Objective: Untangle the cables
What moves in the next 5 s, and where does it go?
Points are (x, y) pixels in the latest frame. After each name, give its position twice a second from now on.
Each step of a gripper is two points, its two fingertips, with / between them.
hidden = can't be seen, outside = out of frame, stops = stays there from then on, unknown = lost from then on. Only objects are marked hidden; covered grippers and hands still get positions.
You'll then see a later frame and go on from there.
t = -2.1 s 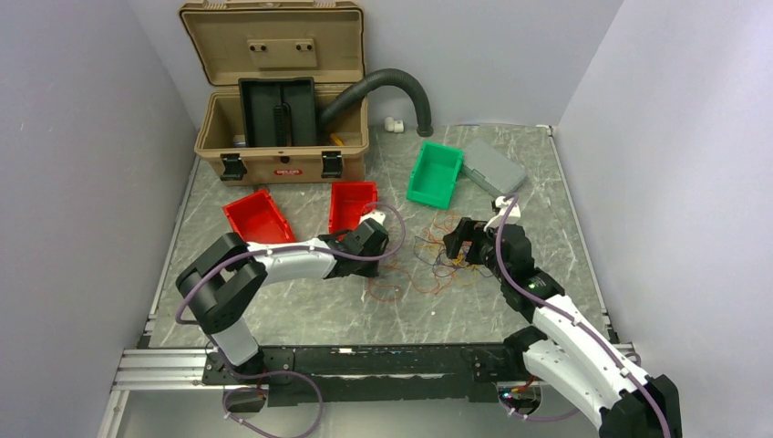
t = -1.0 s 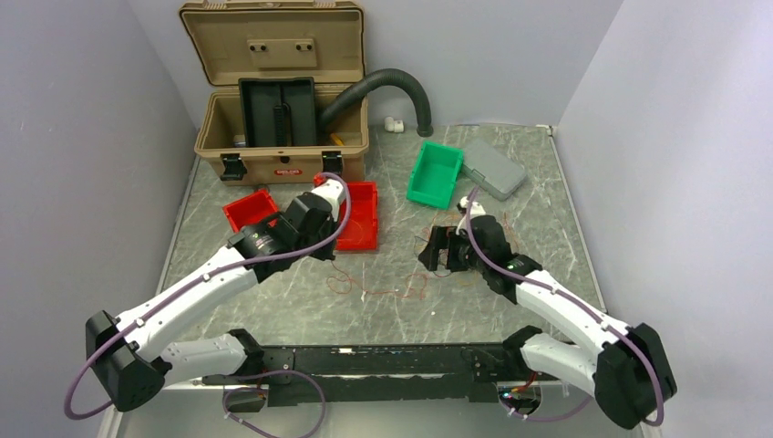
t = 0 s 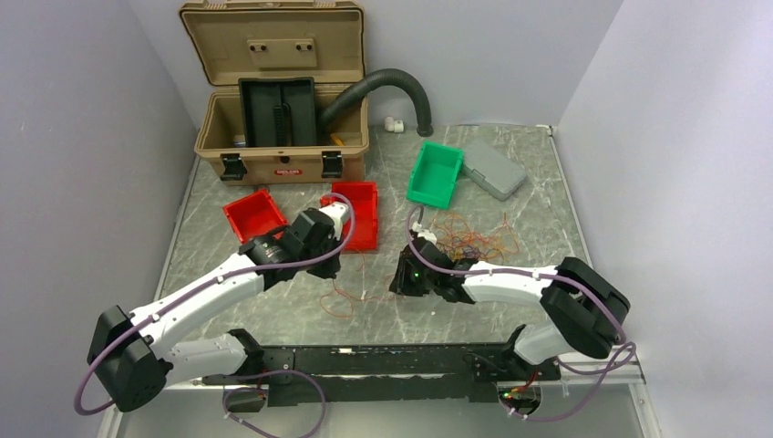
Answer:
orange cable: (353, 294) (336, 276) (352, 227) (352, 226) (353, 226) (355, 224) (358, 218) stops
robot's left gripper: (338, 267)/(338, 267) (334, 235)/(334, 235) (346, 196)/(346, 196) (338, 198)/(338, 198) (340, 202)/(340, 202) (333, 204)/(351, 204) (340, 215)/(371, 224) (405, 241)/(427, 259) (415, 243)/(427, 266) (420, 243)/(421, 269) (425, 261)/(425, 261)
robot's right gripper: (390, 287)/(395, 287) (376, 249)/(376, 249) (380, 199)/(381, 199) (368, 197)/(369, 197) (356, 203)/(357, 202) (353, 202)/(374, 199) (409, 212)/(439, 211) (460, 240)/(488, 249) (453, 246)/(476, 258) stops

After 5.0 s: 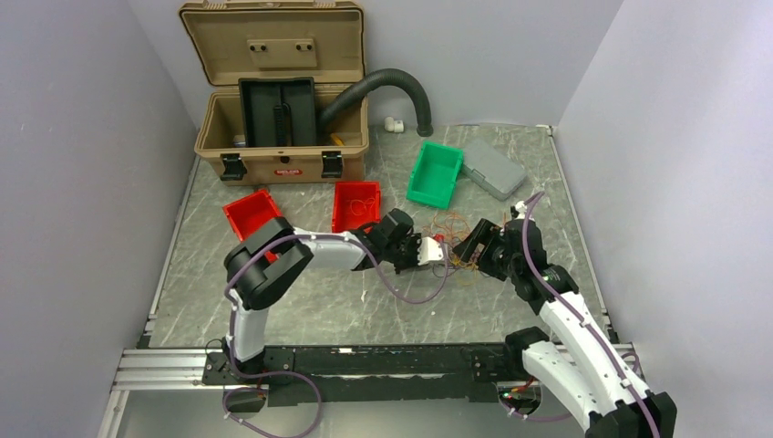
dark purple cable: (444, 256) (441, 256) (437, 256) (432, 245) (366, 218) (364, 244) (353, 258) (307, 235) (263, 230) (255, 232) (262, 235)
tangle of yellow, orange and purple cables: (458, 253) (454, 254) (448, 256) (444, 262) (462, 261) (471, 266) stops
orange cable: (461, 241) (457, 242) (451, 243) (443, 247) (467, 243) (477, 244) stops
robot's left gripper: (423, 263)/(423, 263) (434, 251)/(434, 251) (434, 245)/(434, 245) (436, 223)/(436, 223) (373, 174)/(373, 174) (350, 217)/(350, 217) (347, 218)/(347, 218) (290, 193)/(290, 193) (244, 169)/(244, 169) (224, 157)/(224, 157) (241, 178)/(241, 178)
robot's right gripper: (455, 249)/(479, 261) (457, 254)/(482, 269) (450, 249)/(475, 268) (443, 252)/(467, 267) (498, 260)/(500, 262) (508, 255)/(525, 272) (450, 252)/(480, 259) (442, 255)/(476, 262) (446, 244)/(480, 251) stops

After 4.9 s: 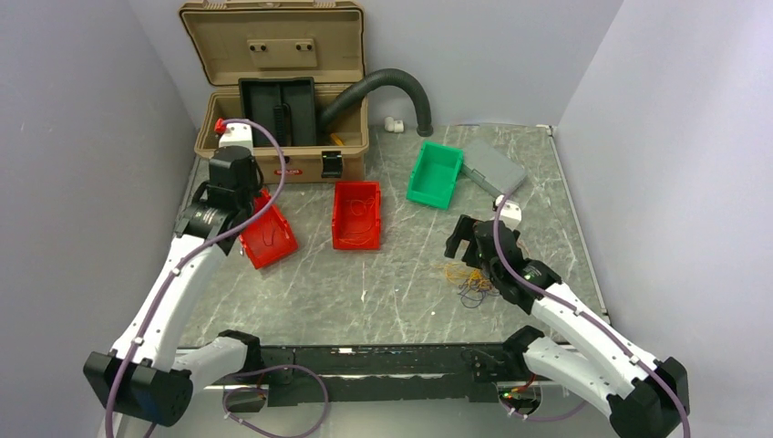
robot's left gripper: (239, 176)/(239, 176) (258, 212)/(258, 212) (246, 212)/(278, 199) (245, 216)/(278, 205) (214, 246)/(232, 226) (234, 248)/(238, 241) (229, 233)/(229, 233) (252, 220)/(252, 220) (253, 209)/(280, 195) (277, 195)/(311, 192) (343, 215)/(370, 226)
robot's right gripper: (449, 240)/(483, 249) (460, 246)/(492, 259) (473, 258)/(501, 274) (481, 270)/(495, 279) (482, 269)/(496, 278) (484, 267)/(498, 276) (485, 268)/(499, 277) (486, 267)/(500, 277) (495, 266)/(510, 277) (490, 265)/(507, 278) (487, 265)/(492, 267)

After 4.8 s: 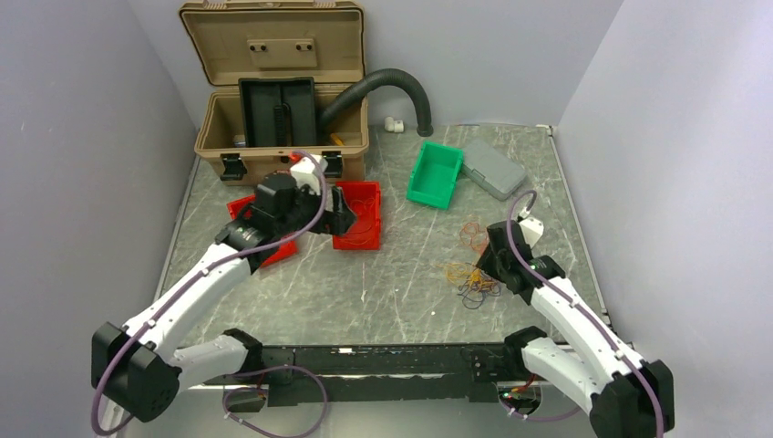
tangle of yellow, orange and purple cables: (472, 267) (473, 266) (478, 263) (489, 262) (496, 264) (487, 272) (487, 278) (473, 276) (456, 280) (428, 281) (406, 280)
orange cable: (478, 244) (478, 244) (483, 243) (496, 252) (504, 259) (497, 269) (498, 273) (490, 273) (479, 282) (456, 287) (436, 284)
robot's left gripper: (326, 209)/(355, 217) (389, 234)/(410, 251) (432, 251)/(450, 269) (448, 264)/(461, 275) (445, 255)/(460, 269) (445, 238)/(459, 258) (468, 254)/(481, 268) (430, 276)/(430, 276) (401, 270)/(401, 270) (374, 266)/(374, 266) (301, 246)/(301, 246)
robot's right gripper: (485, 260)/(498, 268) (490, 255)/(491, 255) (498, 245)/(498, 245) (511, 231)/(512, 231) (527, 222)/(528, 223) (508, 233)/(508, 233) (499, 240)/(500, 240) (538, 236)/(538, 236) (565, 238)/(565, 239) (524, 254)/(524, 254) (563, 257)/(563, 258)

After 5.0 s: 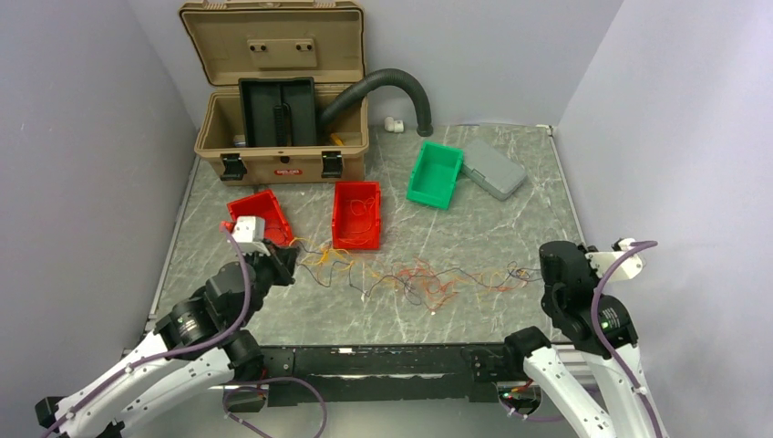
tangle of yellow, orange and purple cables: (405, 281) (411, 282) (396, 287) (394, 287) (392, 285) (389, 281) (386, 279) (384, 280) (380, 281) (377, 282) (363, 286)
orange cable: (435, 284) (441, 283) (434, 274) (433, 273) (429, 273) (421, 270) (414, 268) (423, 266) (440, 261) (458, 257) (467, 264)
robot's left gripper: (298, 246)/(298, 246) (333, 256)/(335, 257) (388, 244)/(407, 268) (443, 229)/(455, 251) (450, 246)/(450, 246) (379, 213)/(379, 213) (393, 228)/(393, 228) (397, 229)/(397, 229) (375, 218)/(375, 218) (323, 212)/(323, 212) (228, 226)/(228, 226)
robot's right gripper: (565, 257)/(565, 257) (509, 240)/(510, 241) (474, 219)/(474, 219) (475, 211)/(475, 211) (492, 208)/(493, 208) (548, 233)/(550, 235) (442, 252)/(463, 249) (413, 261)/(424, 250) (448, 237)/(448, 237) (519, 244)/(519, 244) (584, 247)/(585, 247)

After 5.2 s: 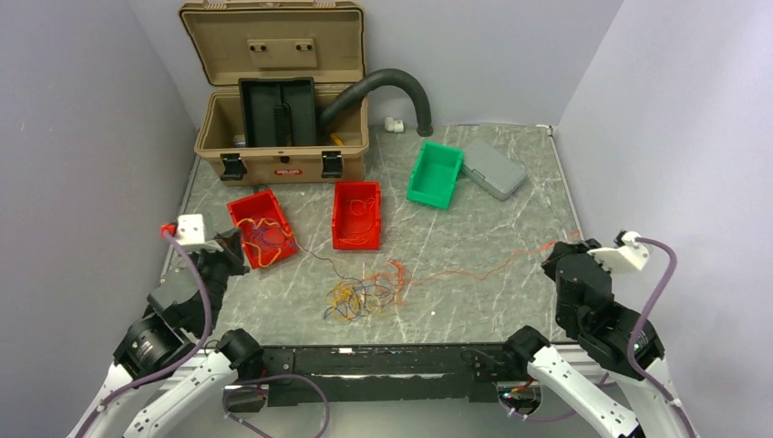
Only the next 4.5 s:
tangle of yellow, orange and purple cables: (356, 288) (362, 288) (364, 290) (355, 294) (347, 295) (333, 291) (318, 290) (321, 295) (324, 299) (327, 302)
orange cable: (471, 267) (445, 276) (424, 287) (418, 288) (438, 274) (474, 252) (474, 225) (432, 189) (401, 162) (370, 135)
robot's left gripper: (240, 227)/(240, 227) (314, 239)/(314, 239) (342, 258)/(346, 261) (352, 263)/(376, 282) (372, 286)/(379, 291) (330, 277)/(330, 277) (318, 271)/(318, 271) (335, 288)/(335, 288) (342, 297)/(342, 297) (337, 297)/(337, 297)
robot's right gripper: (560, 242)/(561, 243) (495, 229)/(496, 229) (439, 270)/(474, 273) (451, 283)/(468, 286) (490, 247)/(490, 247) (587, 218)/(587, 218) (525, 199)/(526, 199) (458, 140)/(458, 140) (423, 92)/(423, 92) (380, 71)/(381, 71)

